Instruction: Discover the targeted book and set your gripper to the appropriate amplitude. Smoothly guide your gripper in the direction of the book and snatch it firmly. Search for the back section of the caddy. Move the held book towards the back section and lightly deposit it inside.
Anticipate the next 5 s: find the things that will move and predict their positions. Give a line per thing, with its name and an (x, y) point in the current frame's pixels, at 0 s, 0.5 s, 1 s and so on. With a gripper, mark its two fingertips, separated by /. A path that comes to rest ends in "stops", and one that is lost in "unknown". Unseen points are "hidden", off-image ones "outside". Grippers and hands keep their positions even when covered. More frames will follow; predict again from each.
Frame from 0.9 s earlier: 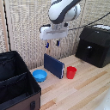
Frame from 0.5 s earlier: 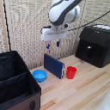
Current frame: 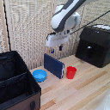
dark blue book: (54, 66) (54, 66) (54, 66) (54, 66) (54, 65) (55, 59) (56, 49) (57, 39) (58, 31) (53, 30) (45, 32)
gripper: (61, 50)/(53, 52) (59, 55)/(52, 58) (56, 60)/(49, 62) (55, 62)/(50, 64) (53, 62)/(51, 62) (55, 55)/(53, 55) (57, 44)/(55, 44) (59, 35)/(57, 35) (62, 28)/(60, 28) (61, 22)/(59, 22) (50, 28)/(48, 27)

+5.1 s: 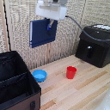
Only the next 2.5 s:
dark blue book: (43, 33) (31, 37) (18, 32) (8, 35) (3, 46) (3, 66)
gripper: (47, 30)/(45, 29) (36, 33)/(34, 32) (23, 28)/(21, 27) (10, 31)/(8, 30) (1, 43)/outside (3, 51)/(1, 50)

